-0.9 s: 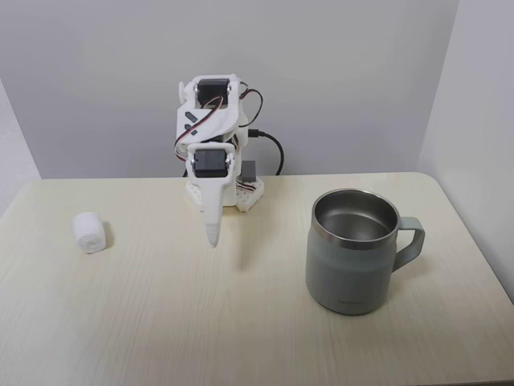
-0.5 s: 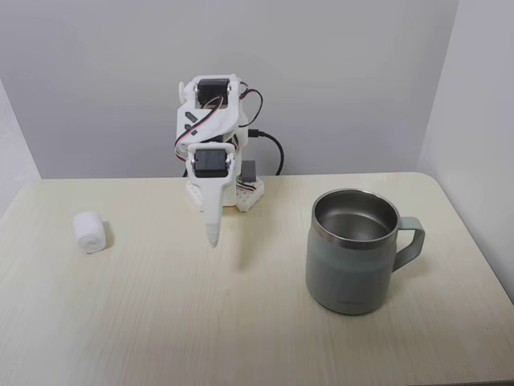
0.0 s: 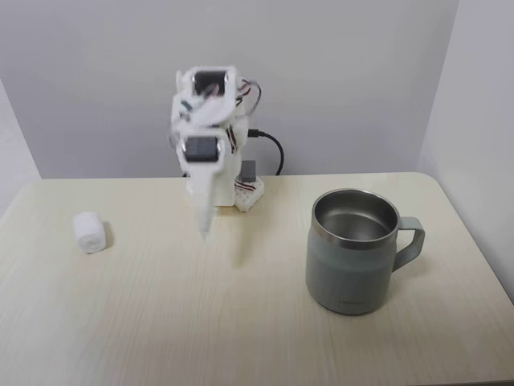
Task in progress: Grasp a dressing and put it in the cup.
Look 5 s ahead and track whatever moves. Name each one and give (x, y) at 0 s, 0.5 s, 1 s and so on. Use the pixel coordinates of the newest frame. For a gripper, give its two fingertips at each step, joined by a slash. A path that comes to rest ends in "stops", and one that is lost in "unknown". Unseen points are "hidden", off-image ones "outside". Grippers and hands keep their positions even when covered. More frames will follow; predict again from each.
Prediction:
white gauze roll: (90, 232) (90, 232) (90, 232) (90, 232) (94, 229) (105, 220) (158, 177) (223, 126) (297, 104) (328, 167) (347, 204)
white robot gripper: (204, 239)/(206, 235) (112, 146)/(137, 151) (62, 179)/(98, 170) (43, 216)/(86, 197) (64, 237)/(101, 217) (92, 230)/(111, 215) (151, 187)/(161, 179) (217, 135)/(220, 135) (301, 112)/(291, 115) (336, 174)/(322, 173) (357, 211)/(341, 208)

